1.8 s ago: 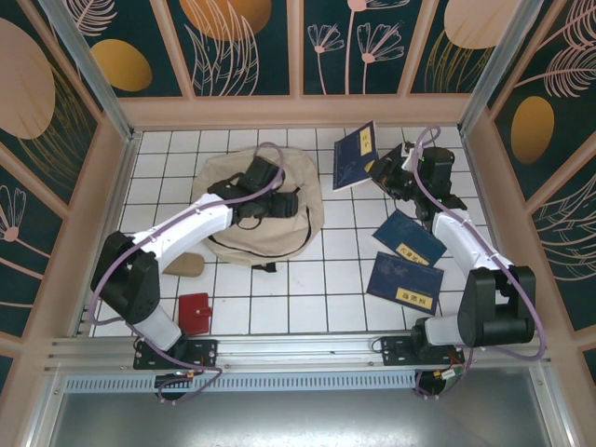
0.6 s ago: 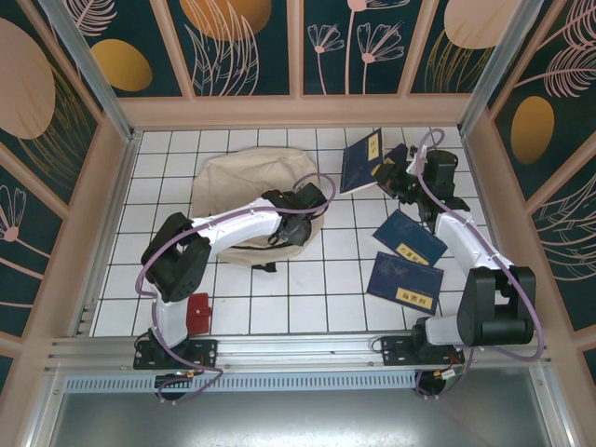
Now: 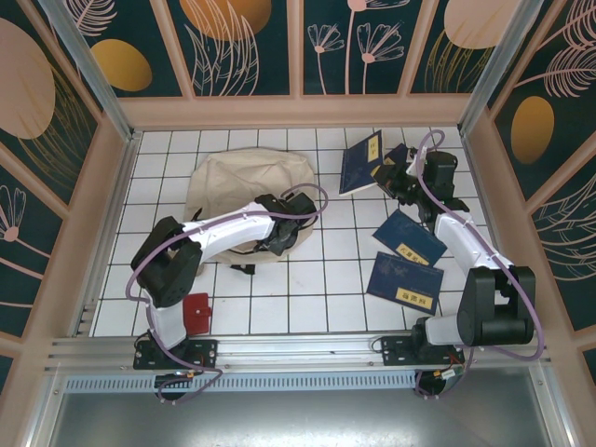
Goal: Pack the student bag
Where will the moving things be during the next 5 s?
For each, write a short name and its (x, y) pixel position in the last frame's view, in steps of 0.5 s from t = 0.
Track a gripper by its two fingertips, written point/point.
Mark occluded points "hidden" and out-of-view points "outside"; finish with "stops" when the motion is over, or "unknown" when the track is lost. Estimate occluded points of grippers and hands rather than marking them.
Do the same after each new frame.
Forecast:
beige backpack: (251, 206) (249, 206) (246, 206) (257, 203) (269, 201) (280, 198) (283, 198) (286, 198) (283, 196) (279, 192) (277, 190)
navy book with yellow label: (361, 163) (359, 166) (356, 169) (345, 180) (335, 192) (324, 204) (306, 195) (288, 186) hidden hidden hidden
robot's left gripper: (250, 230)/(271, 243) (234, 224)/(253, 237) (226, 239)/(234, 243) (254, 221)/(256, 222) (282, 166)/(283, 166) (287, 153)/(288, 154) (286, 152)/(287, 152) (291, 145)/(292, 145) (297, 145)/(298, 145) (292, 154)/(294, 154) (289, 154)/(290, 155)
robot's right gripper: (373, 173)/(374, 174) (372, 173)/(373, 175) (367, 176)/(368, 178) (367, 176)/(368, 178) (369, 178)/(370, 180) (341, 212)/(343, 213) (323, 206)/(324, 208) (296, 188)/(297, 190) (281, 193)/(282, 194) (270, 183)/(271, 184) (268, 174)/(274, 182)

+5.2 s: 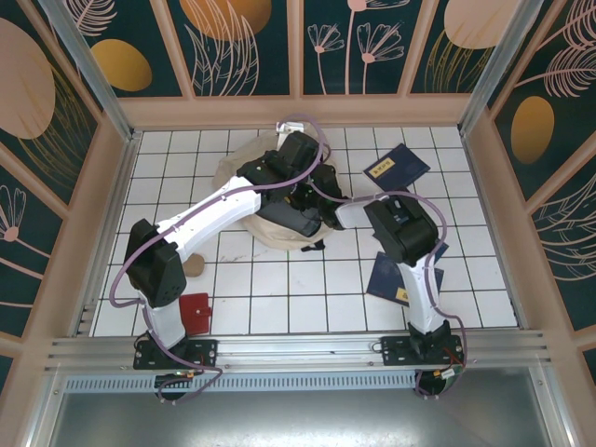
beige backpack: (277, 190) (277, 190) (266, 201) (265, 203) (264, 203) (264, 203) (264, 203) (263, 203) stops
teal-blue book with yellow label: (410, 240) (410, 240) (410, 240) (410, 240) (407, 240) (388, 239) (361, 237) (361, 237) (360, 237) (357, 232) (354, 223)
robot's left gripper: (287, 155)/(288, 155) (281, 156)/(283, 157) (244, 164)/(245, 164) (242, 182)/(272, 181) (234, 172)/(269, 170) (263, 178)/(295, 180) (298, 185)/(326, 188) (336, 200)/(356, 204) (335, 213)/(352, 216) (333, 217)/(349, 220) (330, 220)/(345, 222)
robot's right gripper: (273, 180)/(280, 190) (287, 199)/(294, 209) (365, 195)/(378, 204) (410, 220)/(427, 236) (431, 235)/(446, 254) (404, 222)/(420, 234) (373, 202)/(388, 210) (384, 228)/(397, 241) (381, 236)/(390, 249) (378, 230)/(386, 242) (379, 206)/(389, 217)

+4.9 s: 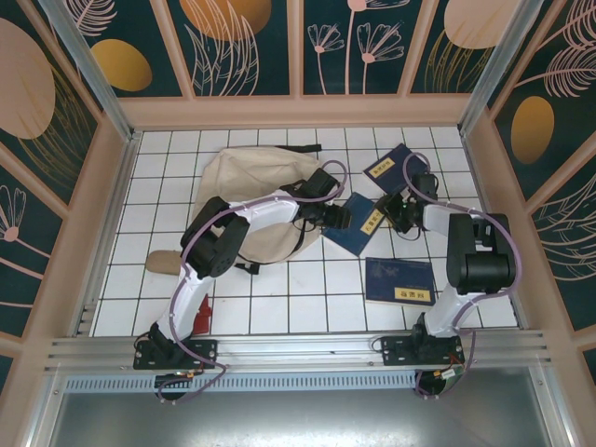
teal-blue book with yellow label: (354, 223) (354, 223) (354, 224) (357, 224) (362, 222) (361, 217) (352, 205) (343, 192) (293, 178) (256, 163) (255, 155)
robot's left gripper: (330, 220)/(345, 222) (329, 220)/(344, 222) (328, 222)/(342, 223) (329, 225)/(342, 224) (345, 219)/(357, 217) (344, 223)/(356, 217) (341, 229)/(348, 224) (333, 214)/(336, 213) (280, 187)/(283, 186) (244, 183)/(246, 181) (252, 175)/(252, 173)
robot's right gripper: (378, 207)/(387, 218) (377, 216)/(392, 229) (362, 232)/(374, 244) (362, 238)/(368, 245) (362, 238)/(368, 245) (362, 238)/(368, 245) (361, 236)/(367, 243) (356, 216)/(368, 228) (314, 184)/(325, 193) (274, 176)/(284, 188) (266, 164)/(269, 177)

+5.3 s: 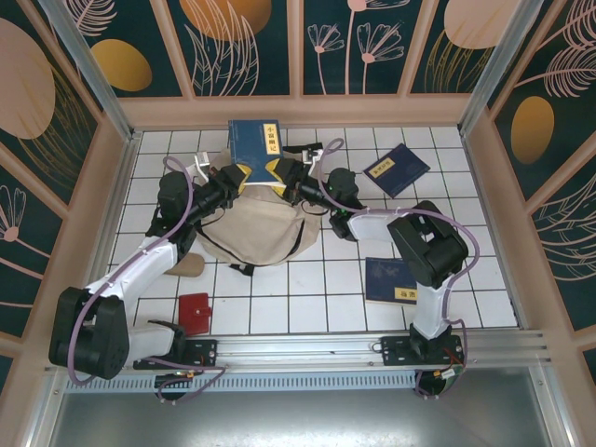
beige backpack: (258, 206) (258, 206) (258, 206) (258, 206) (258, 206) (258, 206) (260, 206) (264, 205) (279, 202) (282, 201) (284, 200)
teal-blue book with yellow label: (255, 153) (262, 163) (268, 174) (303, 169) (337, 162) (341, 168) (346, 173) (353, 176) (339, 187) (315, 208) (291, 201)
robot's left gripper: (248, 172)/(249, 170) (249, 176)/(249, 175) (249, 184)/(250, 178) (229, 203)/(248, 190) (247, 226)/(270, 227) (265, 249)/(282, 255) (270, 247)/(272, 248) (278, 211)/(278, 211) (303, 157)/(304, 157) stops
robot's right gripper: (268, 165)/(268, 176) (271, 173)/(271, 181) (273, 179)/(273, 181) (309, 174)/(310, 175) (342, 183)/(344, 184) (347, 184)/(349, 185) (347, 184)/(349, 185) (352, 188)/(354, 189) (351, 201)/(353, 202) (323, 223)/(325, 224) (302, 211)/(304, 212)

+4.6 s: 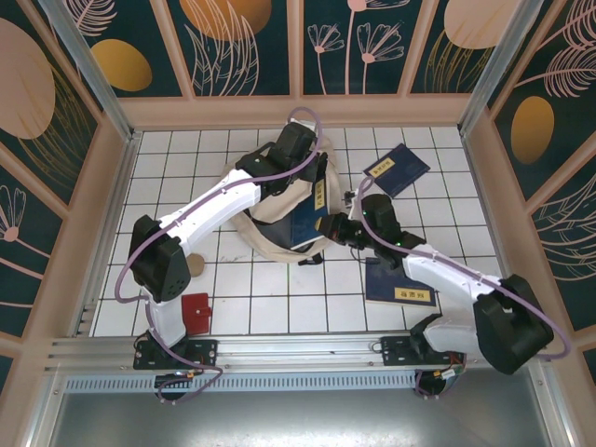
teal-blue book with yellow label: (310, 212) (286, 198) hidden hidden hidden hidden hidden hidden hidden hidden hidden
navy book with yellow label: (400, 281) (400, 281) (400, 281) (400, 281) (400, 281) (400, 281) (400, 281) (400, 280) (397, 272) (394, 264) (387, 251)
robot's left gripper: (305, 157)/(306, 157) (304, 154)/(304, 154) (304, 154)/(304, 154) (302, 153)/(302, 153) (297, 157)/(297, 157) (294, 160)/(294, 160) (277, 160)/(277, 160) (274, 176)/(275, 176) (249, 192)/(279, 191) (238, 192)/(270, 191) (239, 194)/(271, 194)
robot's right gripper: (318, 224)/(319, 225) (298, 208)/(299, 209) (283, 205)/(285, 206) (275, 192)/(277, 192) (271, 187)/(274, 189) (279, 195)/(287, 204) (295, 206)/(304, 213) (362, 213)/(376, 224) (395, 255)/(409, 273) (393, 246)/(406, 263) (368, 216)/(385, 226)

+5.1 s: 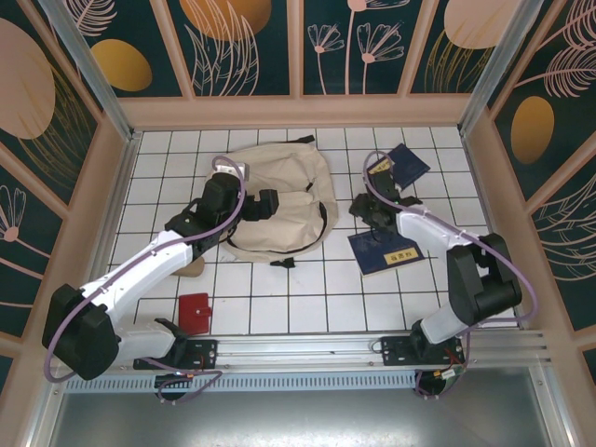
navy book with yellow label: (386, 249) (386, 250) (385, 251) (384, 252) (380, 251) (363, 251) (350, 253) stops
robot's left gripper: (239, 195)/(271, 194) (240, 197)/(272, 197) (242, 200)/(274, 201) (248, 204)/(279, 205) (274, 200)/(298, 201) (318, 225)/(334, 225) (328, 244)/(342, 244) (323, 249)/(338, 249) (326, 250)/(339, 249) stops
robot's right gripper: (358, 209)/(375, 218) (340, 232)/(357, 240) (346, 251)/(365, 258) (401, 251)/(417, 264) (400, 251)/(411, 258) (368, 248)/(379, 251) (365, 249)/(376, 253) (364, 250)/(374, 254) (363, 251)/(372, 255) (367, 249)/(373, 253) (360, 242)/(365, 246)

